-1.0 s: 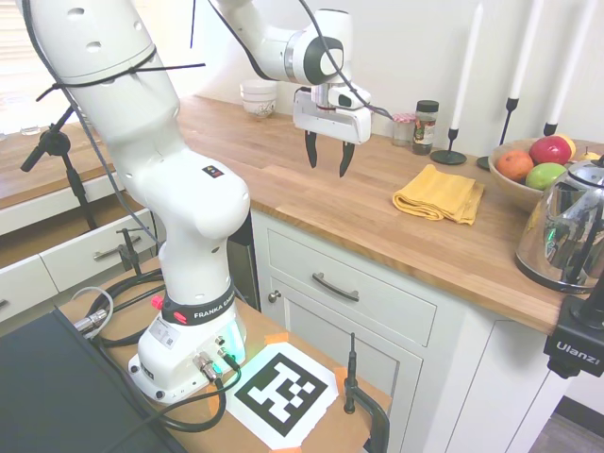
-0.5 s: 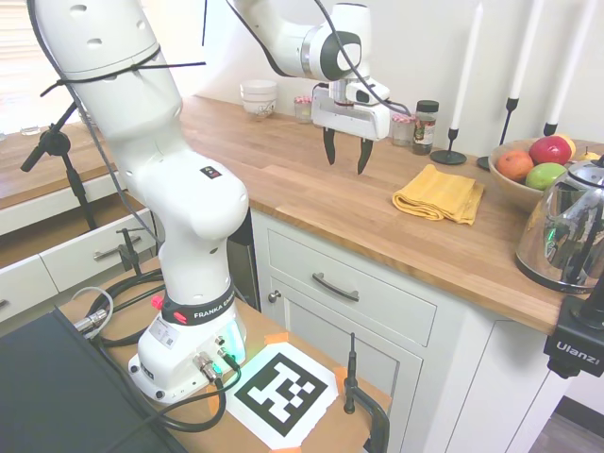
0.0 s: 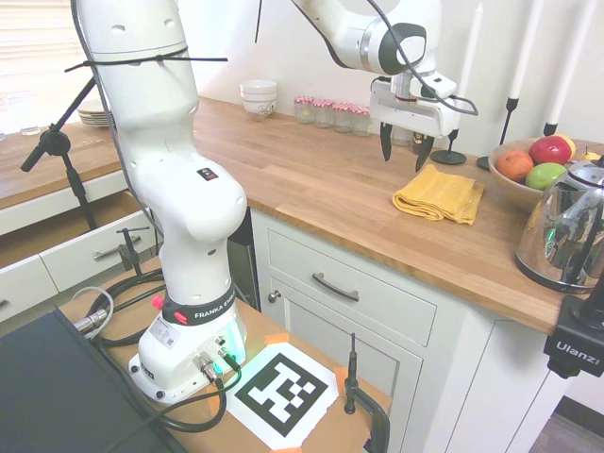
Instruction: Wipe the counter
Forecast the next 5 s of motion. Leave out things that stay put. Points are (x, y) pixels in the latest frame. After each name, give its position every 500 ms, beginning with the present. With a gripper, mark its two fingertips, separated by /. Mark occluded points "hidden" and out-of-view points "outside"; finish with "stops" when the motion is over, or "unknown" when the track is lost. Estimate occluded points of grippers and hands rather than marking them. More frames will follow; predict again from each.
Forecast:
yellow towel: (439, 195) (439, 195) (439, 195) (438, 195) (438, 195) (437, 194) (436, 193) (428, 189) (376, 172) (332, 163) (300, 160)
gripper: (417, 167)/(390, 157) (446, 174)/(417, 162) (450, 189)/(422, 176) (445, 205)/(417, 192) (444, 205)/(416, 192) (438, 203)/(420, 194) (430, 199)/(422, 195) (419, 193)/(418, 193) (368, 175)/(367, 174) (326, 165)/(325, 165) (296, 161)/(295, 161)

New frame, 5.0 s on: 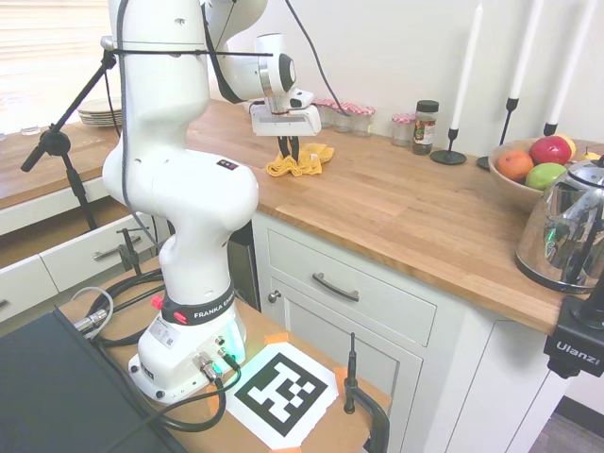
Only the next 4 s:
yellow towel: (300, 160) (295, 160) (329, 165) (374, 172) (408, 182) (434, 192) (440, 195) stops
gripper: (296, 161)/(295, 161) (289, 161)/(288, 161) (323, 165)/(322, 165) (373, 178)/(372, 177) (406, 190)/(405, 190) (431, 201)/(430, 200) (435, 202)/(433, 202) (442, 205)/(431, 201) (450, 197)/(425, 187)

